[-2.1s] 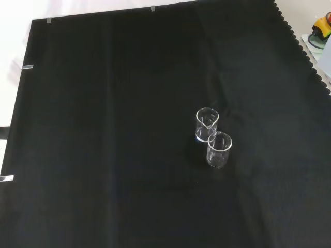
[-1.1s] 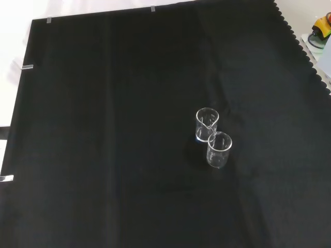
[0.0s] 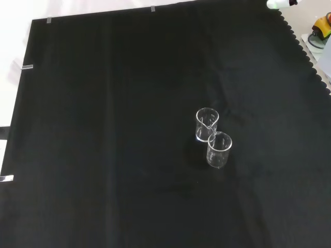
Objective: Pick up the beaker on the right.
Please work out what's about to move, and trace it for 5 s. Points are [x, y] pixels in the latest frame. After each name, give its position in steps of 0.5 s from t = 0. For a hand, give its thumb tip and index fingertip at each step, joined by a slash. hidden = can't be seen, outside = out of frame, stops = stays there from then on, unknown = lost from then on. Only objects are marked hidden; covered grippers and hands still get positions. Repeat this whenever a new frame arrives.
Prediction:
five-fingered robot hand: [268, 5]/[233, 0] [259, 10]/[224, 1] [245, 20]/[210, 10] [235, 35]/[201, 26] [225, 50]/[191, 42] [220, 60]/[185, 52] [218, 77]/[181, 72] [220, 86]/[181, 84] [223, 91]/[182, 92] [224, 95]/[183, 97] [224, 99]/[183, 103]

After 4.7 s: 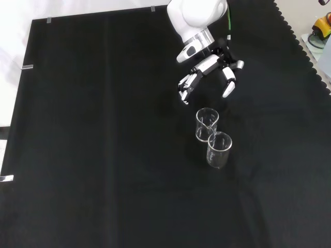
five-fingered robot hand: [223, 97]/[183, 100] [224, 101]/[184, 104] [225, 104]/[186, 110] [226, 105]/[186, 111] [228, 107]/[186, 113] [227, 110]/[185, 114] [227, 113]/[185, 117] [226, 116]/[187, 121] [225, 117]/[189, 122] [225, 119]/[189, 125] [225, 122]/[189, 127]

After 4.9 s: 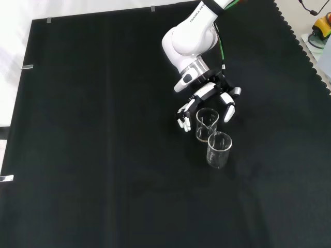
five-fingered robot hand: [226, 121]/[189, 127] [225, 123]/[189, 129] [224, 124]/[189, 131] [225, 125]/[191, 132] [225, 125]/[191, 130] [225, 126]/[191, 131] [225, 127]/[191, 132] [224, 129]/[191, 132] [223, 130]/[192, 134] [223, 132]/[196, 135] [224, 132]/[202, 134]

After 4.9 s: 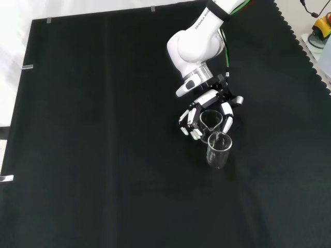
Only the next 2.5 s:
clear glass beaker: [210, 127] [211, 121] [211, 115] [212, 110] [214, 107] [216, 105]
five-fingered robot hand: [224, 133]/[202, 135] [225, 128]/[201, 130] [227, 123]/[201, 125] [228, 119]/[201, 122] [231, 116]/[204, 120] [232, 114]/[205, 118]

